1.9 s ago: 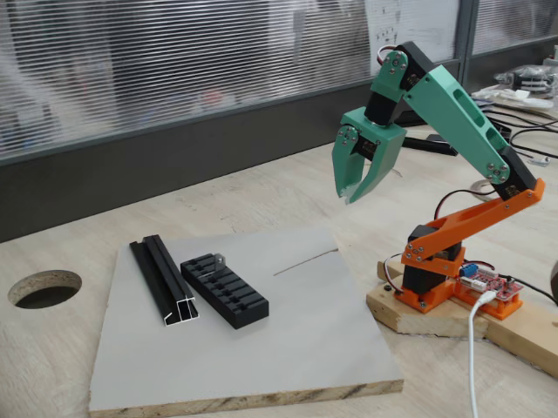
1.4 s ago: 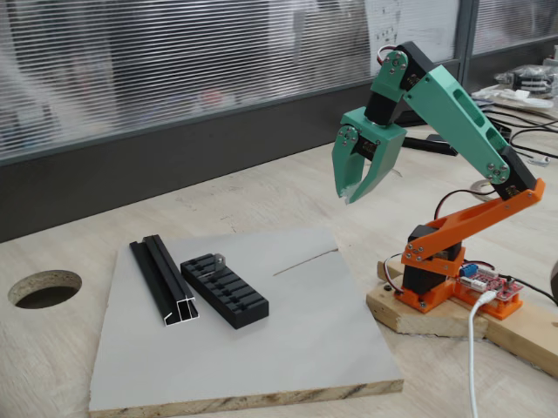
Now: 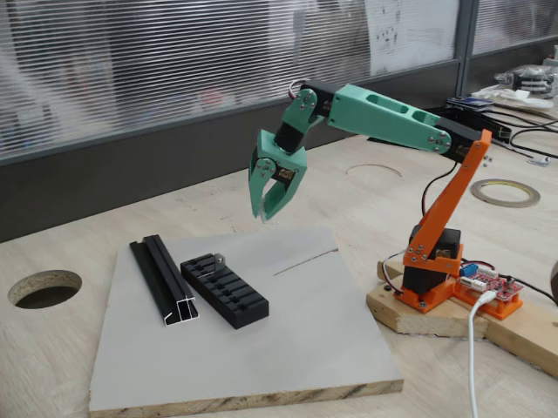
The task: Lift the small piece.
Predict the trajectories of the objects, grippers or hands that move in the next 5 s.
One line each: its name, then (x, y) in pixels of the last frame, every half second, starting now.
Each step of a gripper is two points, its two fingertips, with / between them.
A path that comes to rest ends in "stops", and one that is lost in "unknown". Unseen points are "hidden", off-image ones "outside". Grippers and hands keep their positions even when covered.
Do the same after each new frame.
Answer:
small metal bracket: (214, 266) (214, 266) (214, 266) (214, 266) (214, 266) (214, 266) (214, 266) (214, 266) (210, 265) (197, 262) (196, 262)
gripper: (246, 221)/(246, 221) (245, 225)/(245, 225) (251, 229)/(251, 229) (241, 246)/(241, 246) (240, 248)/(240, 248) (240, 251)/(229, 249) (218, 261)/(190, 258) (216, 252)/(189, 248) (209, 255)/(181, 252) (203, 262)/(176, 262) (215, 269)/(189, 271)

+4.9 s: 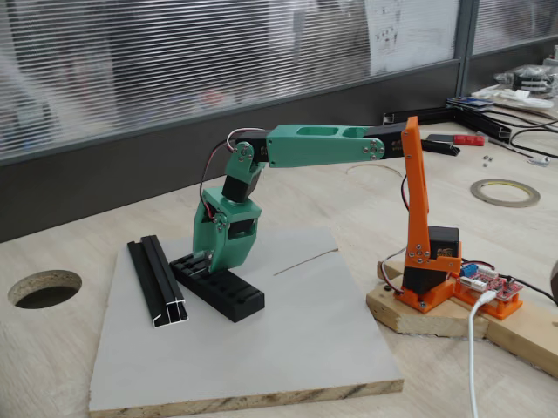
small metal bracket: (196, 262) (196, 262) (196, 262) (196, 262) (196, 264) (195, 270) (196, 258) (197, 243) (196, 218) (194, 194) (194, 194)
gripper: (216, 268)/(189, 271) (215, 269)/(189, 271) (216, 271)/(190, 273) (216, 271)/(190, 273) (217, 271)/(198, 273) (216, 274)/(213, 274) (215, 276)/(211, 277) (216, 261)/(212, 261) (210, 223)/(207, 222) (209, 199)/(207, 198) (210, 199)/(207, 198)

